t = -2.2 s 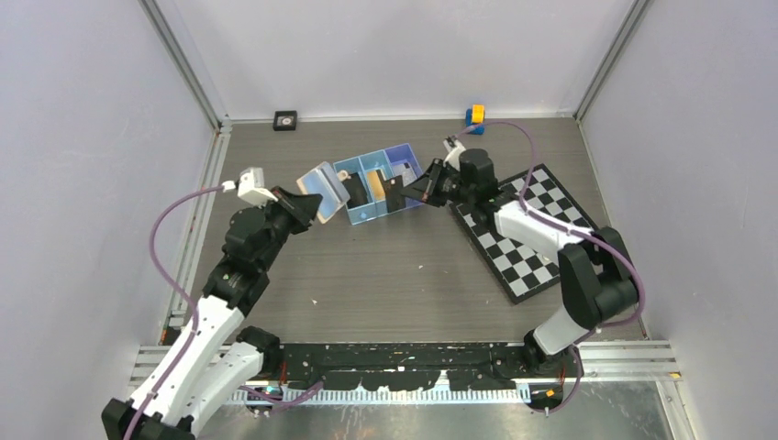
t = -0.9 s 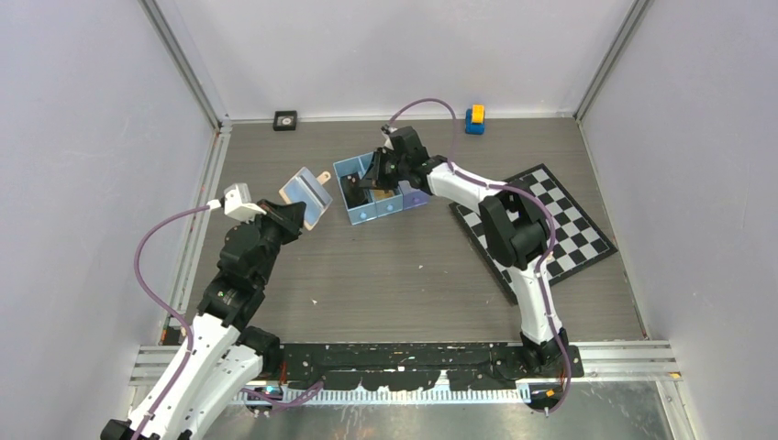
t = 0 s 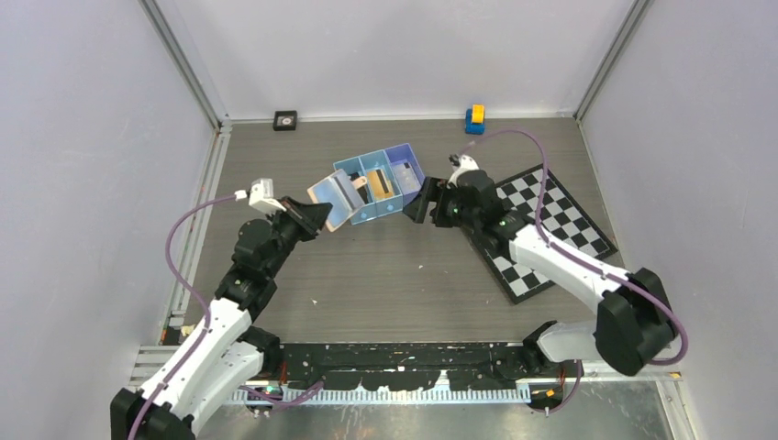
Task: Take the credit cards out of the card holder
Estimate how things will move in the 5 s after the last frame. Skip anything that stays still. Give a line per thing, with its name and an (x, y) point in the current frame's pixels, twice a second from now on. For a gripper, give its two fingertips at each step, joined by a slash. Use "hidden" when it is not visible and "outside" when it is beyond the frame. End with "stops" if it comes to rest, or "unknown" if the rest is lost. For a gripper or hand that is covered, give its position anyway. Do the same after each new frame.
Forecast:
tan card holder with blue sleeves: (337, 198) (372, 193) (381, 193) (386, 195) (390, 196) (392, 196) (394, 198) (398, 202) (392, 206) (385, 208) (385, 207)
white card with black stripe: (346, 191) (384, 186) (396, 187) (402, 190) (405, 192) (407, 193) (408, 194) (409, 198) (405, 201) stops
robot's left gripper: (327, 204)/(329, 203) (356, 197)/(357, 197) (366, 197)/(367, 197) (369, 198)/(370, 198) (372, 200)/(373, 199) (374, 200)/(375, 200) (375, 200)/(375, 200) (346, 202)/(354, 197) (383, 208)/(385, 206) stops
robot's right gripper: (405, 210)/(430, 212) (403, 208)/(419, 211) (406, 201)/(419, 206) (408, 196)/(418, 202) (419, 198)/(422, 201) (414, 200)/(417, 201) (413, 201)/(413, 202) (416, 207)/(417, 208) (408, 209)/(408, 210) stops

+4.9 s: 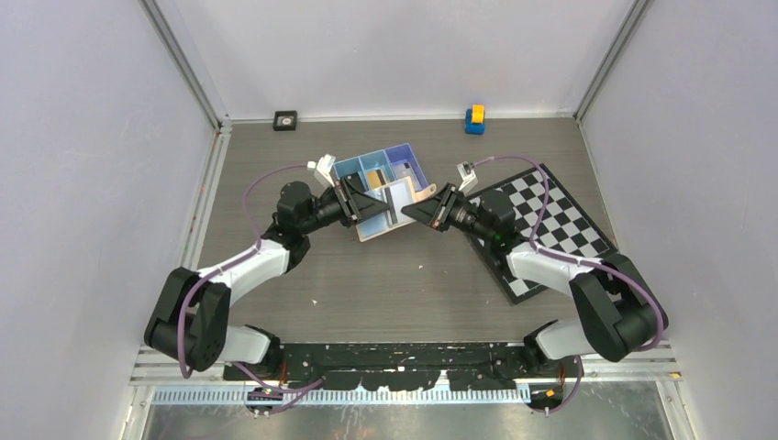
robot's left gripper: (386, 207)/(388, 205) (387, 205)/(389, 203) (386, 198)/(387, 197) (390, 198)/(390, 197) (391, 203)/(393, 202) (393, 204)/(395, 202) (377, 209)/(387, 203) (368, 211)/(383, 202) (379, 202)/(380, 201) stops
robot's right gripper: (403, 209)/(403, 210) (403, 208)/(404, 208) (402, 202)/(402, 202) (398, 206)/(399, 207) (398, 208)/(399, 208) (396, 210)/(397, 211) (402, 210)/(403, 211) (408, 205)/(409, 205) (404, 204)/(405, 205) (414, 198)/(417, 199) (413, 202)/(414, 203)

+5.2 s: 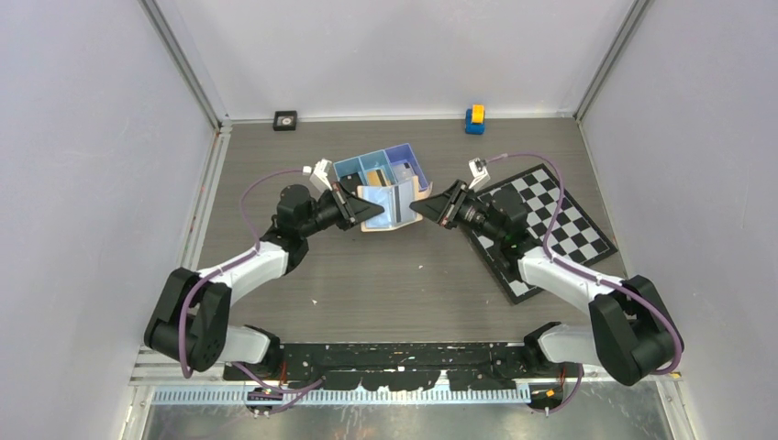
robot's left gripper: (382, 209)/(382, 208) (382, 209)/(382, 208) (380, 210)/(380, 210) (379, 211)/(380, 210) (363, 214)/(372, 207) (380, 208)/(384, 206) (392, 211)/(394, 209) stops

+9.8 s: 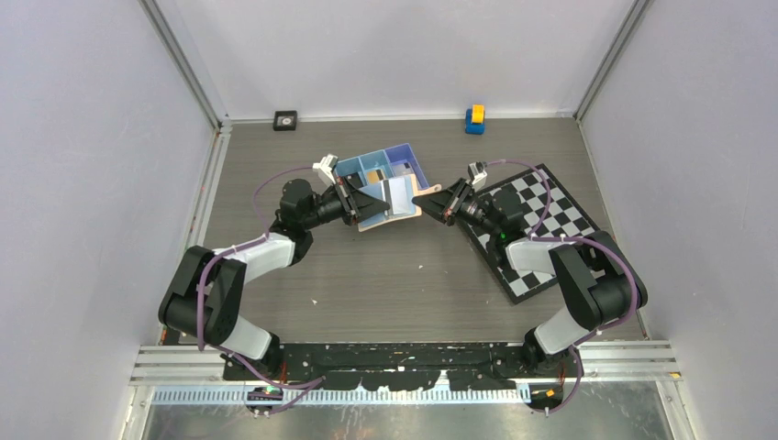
tan card holder with blue sleeves: (388, 202) (388, 202) (388, 201) (389, 200) (393, 199) (413, 199) (450, 196) (481, 199) (483, 201) (463, 197) (435, 188)
white card with black stripe: (396, 197) (396, 197) (396, 196) (394, 196) (390, 194) (381, 194) (376, 194) (402, 180) stops
robot's left gripper: (388, 205)/(388, 204) (387, 204)/(387, 204) (386, 204)/(387, 204) (386, 204)/(386, 203) (383, 202)/(383, 202) (375, 201)/(375, 201) (370, 204)/(371, 203) (399, 186)/(400, 185) (404, 178)/(408, 174) (390, 175)/(408, 159) (380, 209)/(397, 207)
robot's right gripper: (414, 199)/(414, 199) (414, 199)/(414, 199) (415, 198)/(415, 198) (416, 198)/(416, 198) (419, 197)/(419, 197) (432, 196)/(432, 196) (461, 196)/(461, 196) (492, 199)/(492, 199) (491, 200)/(491, 200) (475, 199)/(475, 199) (449, 186)/(449, 186)

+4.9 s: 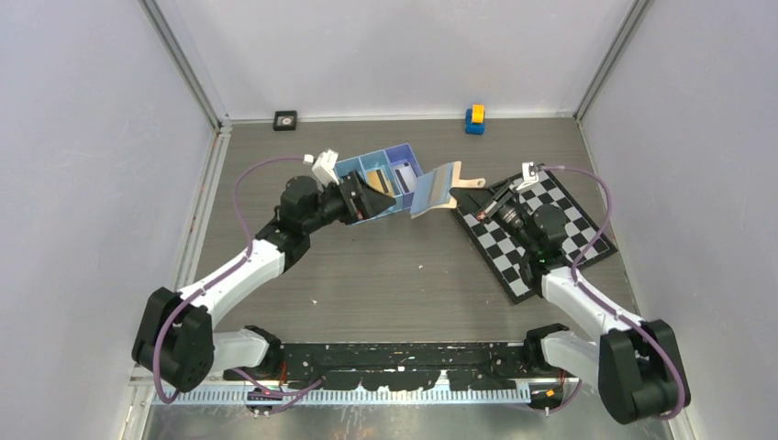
tan card holder with blue sleeves: (436, 190) (430, 185) (433, 186) (420, 195) (413, 195) (410, 196) (407, 199) (404, 202) (402, 205) (400, 209) (398, 213)
robot's left gripper: (374, 204)/(394, 199) (392, 204)/(400, 203) (396, 203)/(400, 196) (408, 205)/(406, 194) (398, 195)/(397, 193) (391, 193)/(391, 193) (384, 195)/(384, 195) (382, 198)/(383, 197) (382, 198)/(383, 198) (382, 205)/(382, 205) (381, 208)/(382, 207)
robot's right gripper: (453, 189)/(453, 189) (450, 185)/(450, 185) (452, 186)/(452, 186) (437, 194)/(437, 194) (439, 192)/(439, 192) (430, 192)/(432, 195) (431, 194)/(435, 199) (427, 197)/(427, 197) (424, 196)/(424, 197) (415, 208)/(417, 210) (409, 211)/(416, 215)

